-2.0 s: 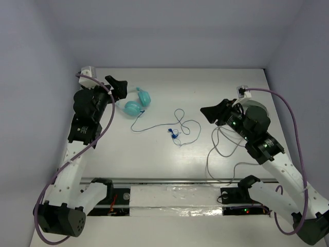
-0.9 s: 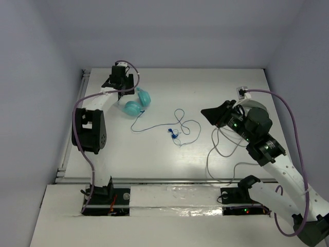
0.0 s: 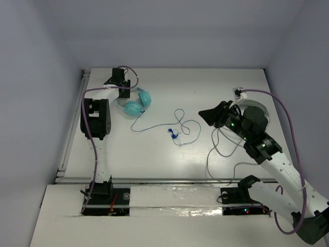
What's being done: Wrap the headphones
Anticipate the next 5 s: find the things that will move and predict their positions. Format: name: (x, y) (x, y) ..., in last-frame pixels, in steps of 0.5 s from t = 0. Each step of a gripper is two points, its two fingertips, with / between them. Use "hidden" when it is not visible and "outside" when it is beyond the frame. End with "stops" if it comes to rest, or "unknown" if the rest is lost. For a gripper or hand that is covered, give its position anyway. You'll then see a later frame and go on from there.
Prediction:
teal cat-ear headphones with blue cable: (135, 101) (140, 97) (140, 97) (142, 97) (147, 93) (153, 78) (155, 71) (155, 70) (154, 65) (154, 59) (152, 54)
robot's left gripper: (119, 97)/(126, 97) (120, 100)/(125, 100) (119, 100)/(126, 99) (126, 96)/(128, 96) (128, 92)/(130, 92) (132, 75)/(134, 74) (134, 68)/(136, 68) (134, 66)/(136, 66) (133, 61)/(135, 61) (132, 54)/(133, 53) (129, 48)/(131, 48)
robot's right gripper: (199, 112)/(202, 111) (198, 112)/(201, 111) (198, 112)/(200, 111) (198, 112)/(199, 112) (192, 113)/(192, 113) (176, 110)/(186, 105) (172, 115)/(178, 110) (180, 114)/(180, 114) (177, 121)/(183, 116) (179, 119)/(185, 115) (181, 118)/(187, 115)

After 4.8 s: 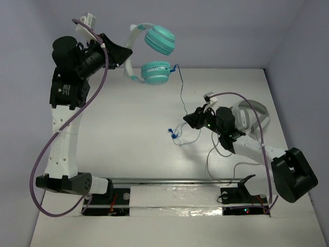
teal cat-ear headphones with blue cable: (153, 55) (152, 51) (150, 51) (154, 69) (161, 94) (168, 114) (175, 127) (177, 125) (175, 118) (174, 106) (174, 96)
robot's left gripper: (129, 50)/(131, 50) (128, 45)/(130, 45) (128, 46)/(130, 45) (123, 83)/(125, 82) (143, 97)/(145, 97) (150, 104)/(152, 105) (163, 116)/(164, 116) (165, 111)/(166, 112) (164, 105)/(165, 106) (159, 91)/(160, 92) (159, 87)/(160, 87)
robot's right gripper: (183, 117)/(186, 116) (180, 121)/(186, 118) (179, 115)/(179, 115) (179, 131)/(179, 131) (172, 122)/(172, 122) (184, 115)/(184, 115) (192, 100)/(192, 100) (201, 99)/(201, 99) (200, 101)/(200, 101) (189, 104)/(189, 104) (176, 106)/(183, 102)

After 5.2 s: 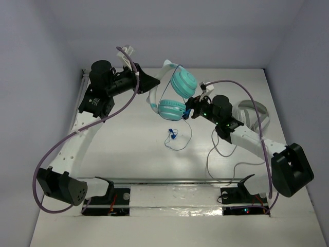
teal cat-ear headphones with blue cable: (174, 92) (175, 82) (174, 71) (171, 57) (155, 55) (149, 66) (165, 98) (171, 125) (175, 129) (176, 122) (179, 106)
robot's left gripper: (158, 80)/(160, 80) (157, 67)/(159, 68) (157, 62)/(159, 62) (149, 55)/(151, 54) (131, 62)/(133, 61) (124, 72)/(126, 71) (141, 90)/(143, 90) (150, 112)/(152, 113) (155, 115)/(157, 116) (157, 111)/(159, 112) (160, 91)/(162, 92)
robot's right gripper: (176, 108)/(185, 103) (176, 120)/(184, 116) (180, 123)/(180, 123) (173, 134)/(173, 134) (173, 146)/(173, 146) (174, 143)/(174, 143) (180, 121)/(180, 121) (195, 99)/(195, 99) (196, 95)/(196, 95) (193, 99)/(193, 99) (184, 109)/(189, 108)

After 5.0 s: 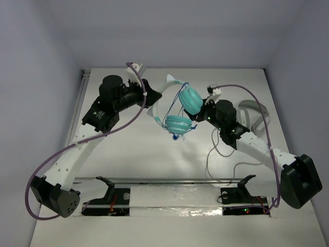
teal cat-ear headphones with blue cable: (179, 108) (182, 89) (183, 78) (183, 77) (184, 74) (184, 71) (175, 64) (153, 50) (148, 73) (164, 103) (173, 120)
robot's left gripper: (160, 93)/(161, 94) (161, 74)/(163, 75) (160, 65)/(162, 66) (159, 65)/(161, 66) (160, 63)/(162, 63) (160, 61)/(162, 61) (156, 55)/(158, 55) (127, 54)/(129, 53) (124, 76)/(126, 75) (141, 98)/(143, 98) (155, 113)/(157, 114)
robot's right gripper: (185, 108)/(189, 107) (181, 114)/(185, 114) (186, 118)/(193, 117) (176, 126)/(184, 125) (168, 123)/(176, 121) (167, 124)/(171, 123) (167, 127)/(167, 127) (157, 150)/(157, 150) (160, 150)/(160, 150) (167, 128)/(167, 128) (180, 108)/(180, 108)

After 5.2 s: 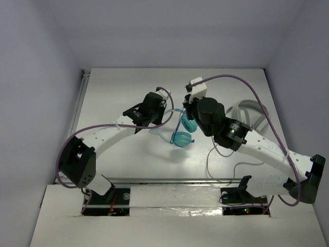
teal cat-ear headphones with blue cable: (177, 128) (177, 129) (176, 129) (179, 122) (180, 116) (182, 122) (181, 127) (178, 125) (176, 121) stops
robot's left gripper: (159, 117)/(161, 118) (164, 119)/(165, 120) (162, 116)/(163, 116) (164, 109)/(166, 109) (164, 104)/(166, 104) (166, 110)/(168, 110) (163, 122)/(165, 122) (157, 127)/(159, 127) (157, 120)/(159, 120) (144, 109)/(162, 106) (118, 94)/(137, 89)
robot's right gripper: (187, 99)/(187, 99) (194, 99)/(194, 99) (196, 102)/(196, 102) (192, 107)/(192, 107) (182, 121)/(182, 121) (182, 132)/(182, 132) (182, 139)/(182, 139) (182, 144)/(185, 146) (193, 142)/(200, 146) (211, 125)/(211, 125) (242, 109)/(254, 110)

